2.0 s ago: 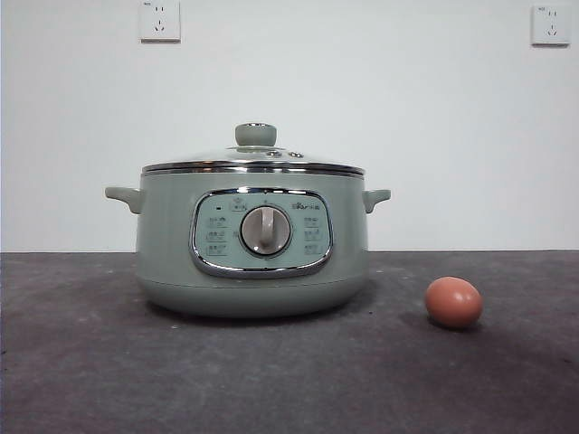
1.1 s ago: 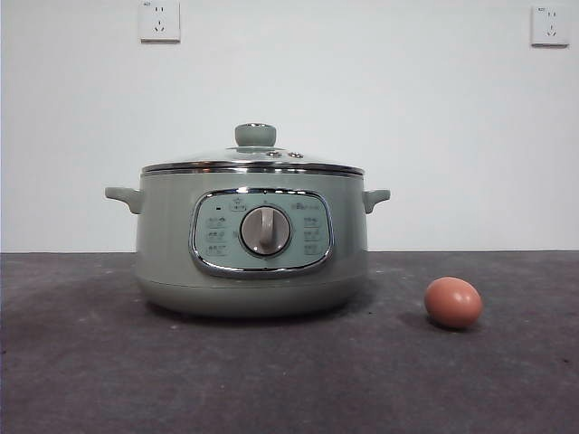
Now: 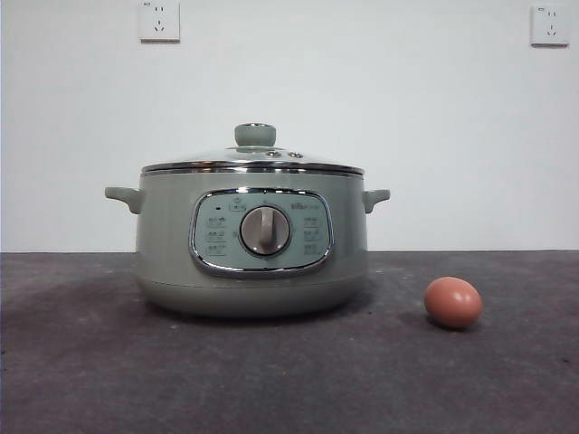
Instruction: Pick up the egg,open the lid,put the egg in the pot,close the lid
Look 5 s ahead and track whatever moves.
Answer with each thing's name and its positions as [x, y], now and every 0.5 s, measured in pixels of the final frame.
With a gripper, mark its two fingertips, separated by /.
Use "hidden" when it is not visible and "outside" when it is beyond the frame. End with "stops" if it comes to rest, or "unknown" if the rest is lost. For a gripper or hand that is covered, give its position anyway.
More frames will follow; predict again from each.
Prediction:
brown egg: [453, 302] [453, 302] [453, 302] [453, 302] [453, 302] [453, 302] [453, 302] [453, 302] [458, 294] [468, 274] [393, 113]
glass lid with green knob: [253, 156] [253, 156] [253, 156] [253, 156] [253, 156] [243, 137] [176, 3] hidden hidden hidden hidden
left gripper: outside outside [225, 107]/[277, 85] [231, 147]/[284, 140] [238, 143]/[276, 141] [228, 118]/[267, 116] outside outside outside outside outside
right gripper: outside outside outside outside outside outside [498, 83]/[564, 110] [418, 238]/[503, 255] [414, 290]/[495, 294] [432, 280]/[492, 275] [364, 118]/[414, 120]

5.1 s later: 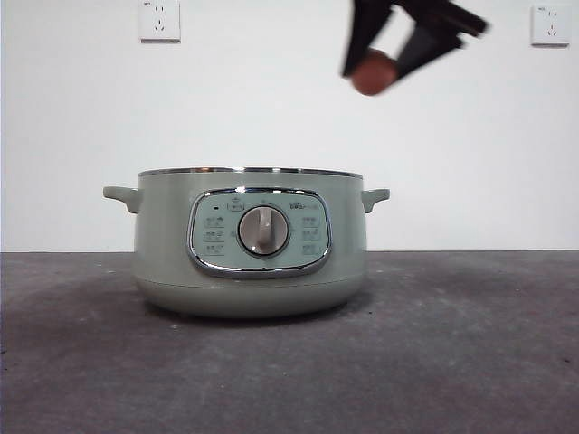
brown egg: [373, 72] [251, 143] hidden hidden hidden hidden hidden hidden hidden hidden hidden
glass lid with green knob: hidden hidden hidden hidden hidden [179, 62] [229, 110] [248, 149] [249, 155] stops
left gripper: outside outside outside outside outside [158, 34]/[210, 28] [212, 87]/[255, 83] [234, 135]/[274, 133] [234, 142]/[274, 141] [232, 143]/[276, 140] [191, 88]/[241, 89]
right gripper: [346, 76]/[394, 80] [227, 151]/[267, 155] [232, 221]/[274, 223] [225, 183]/[280, 189] outside outside outside outside outside outside outside

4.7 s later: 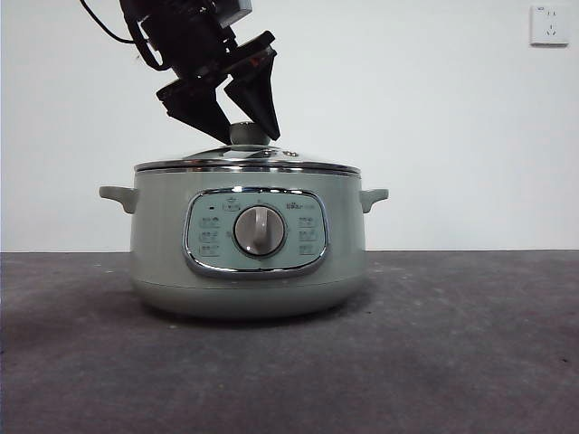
left gripper: [231, 144]/[277, 139] [174, 64]/[225, 67] outside outside outside outside outside outside outside outside outside

